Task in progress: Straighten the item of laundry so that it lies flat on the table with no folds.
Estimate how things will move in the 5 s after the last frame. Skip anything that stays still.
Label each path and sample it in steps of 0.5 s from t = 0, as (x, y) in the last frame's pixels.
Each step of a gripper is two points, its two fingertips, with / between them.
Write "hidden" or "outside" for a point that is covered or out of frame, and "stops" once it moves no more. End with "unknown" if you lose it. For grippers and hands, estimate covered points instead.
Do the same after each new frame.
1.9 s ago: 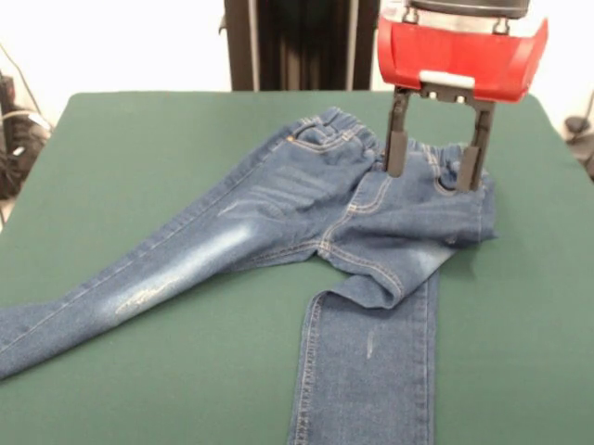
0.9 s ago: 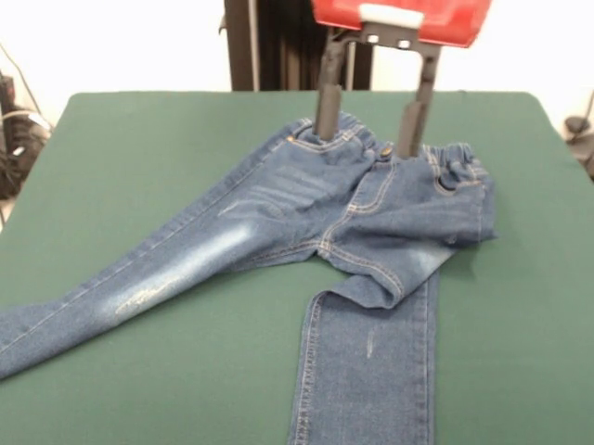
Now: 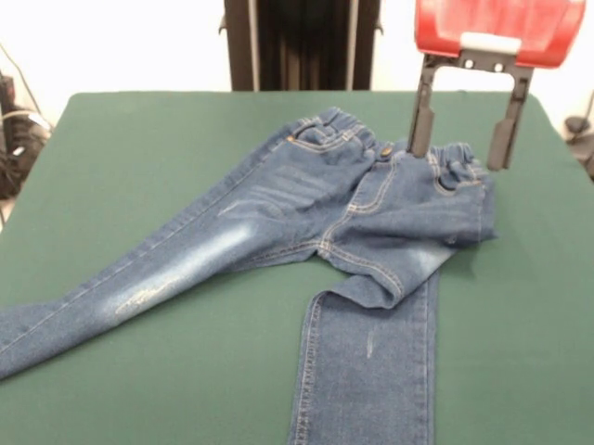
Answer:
blue jeans: (308, 256) (308, 256) (308, 256) (308, 256) (308, 256) (308, 256) (308, 256) (309, 254) (309, 245) (309, 236) (309, 236)
gripper: (486, 167)/(427, 156) (462, 195)/(413, 185) (447, 196)/(405, 188) (423, 166)/(388, 159) (400, 162)/(369, 156) (398, 182)/(369, 176) (398, 184)/(369, 177) (403, 174)/(376, 166) (413, 140)/(387, 133) (414, 131)/(389, 125) (413, 132)/(387, 127)

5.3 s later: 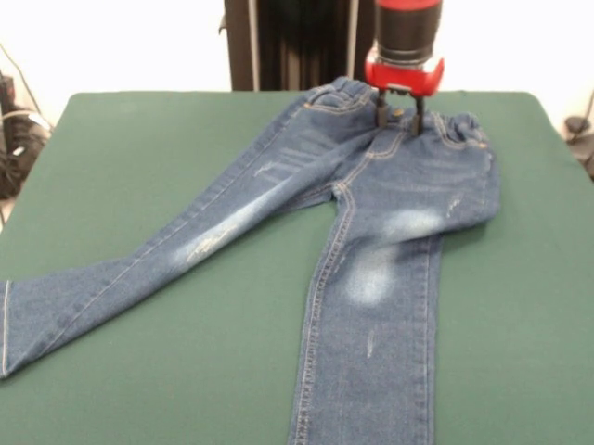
blue jeans: (309, 236) (309, 236) (309, 236) (309, 235) (304, 232) (292, 224) (280, 207) (277, 198) stops
gripper: (413, 132)/(388, 126) (414, 130)/(389, 126) (414, 129)/(389, 125) (410, 127)/(384, 124) (399, 119)/(374, 118) (363, 102)/(339, 102) (331, 85)/(309, 83) (310, 72)/(289, 68) (304, 73)/(280, 69) (292, 60)/(267, 52) (291, 71)/(263, 63)

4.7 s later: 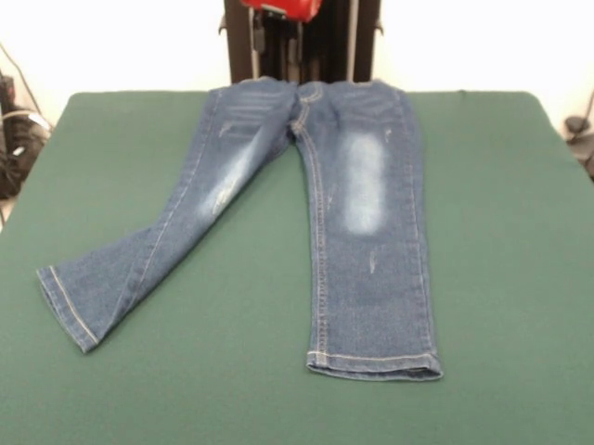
gripper: (294, 59)/(268, 51) (288, 83)/(259, 74) (266, 137)/(234, 127) (224, 170)/(191, 156) (184, 198)/(152, 181) (173, 203)/(140, 186) (173, 204)/(140, 186) (184, 207)/(151, 190) (185, 208)/(152, 190) (187, 210)/(154, 193) (196, 218)/(163, 201)

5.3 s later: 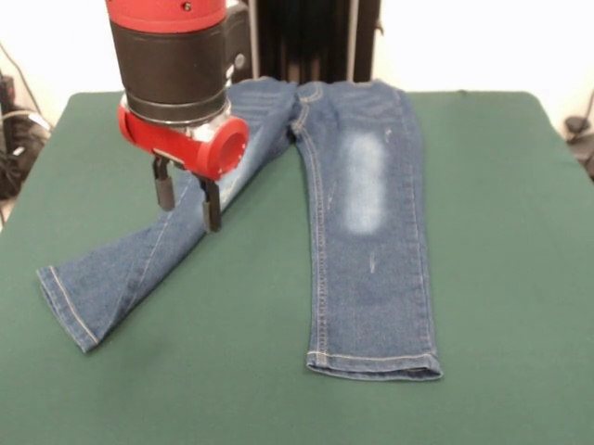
gripper: (205, 224)/(173, 207) (228, 237)/(196, 221) (241, 245)/(210, 230) (242, 246)/(211, 231) (243, 246)/(211, 231) (236, 245)/(205, 230) (192, 247)/(163, 231) (173, 236)/(145, 220) (178, 225)/(149, 210) (181, 230)/(152, 216) (182, 232)/(153, 217)

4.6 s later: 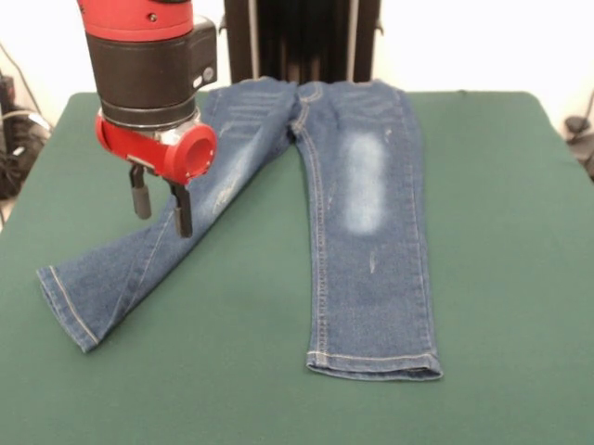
gripper: (181, 231)/(152, 217) (182, 232)/(153, 217) (184, 239)/(156, 224) (180, 264)/(155, 249) (177, 276)/(153, 262) (177, 277)/(153, 263) (167, 273)/(154, 265) (159, 268)/(159, 268) (160, 268)/(160, 268) (167, 247)/(167, 247) (161, 226)/(161, 226)

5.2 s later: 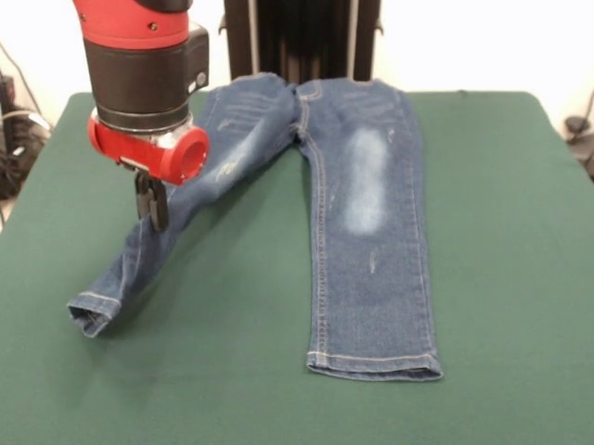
gripper: (156, 223)/(156, 223) (169, 231)/(139, 217) (182, 235)/(151, 222) (174, 243)/(142, 229) (148, 271)/(117, 255) (151, 309)/(121, 293) (187, 336)/(157, 321) (199, 351)/(168, 336) (181, 366)/(150, 350) (157, 383)/(126, 366) (140, 387)/(140, 387)

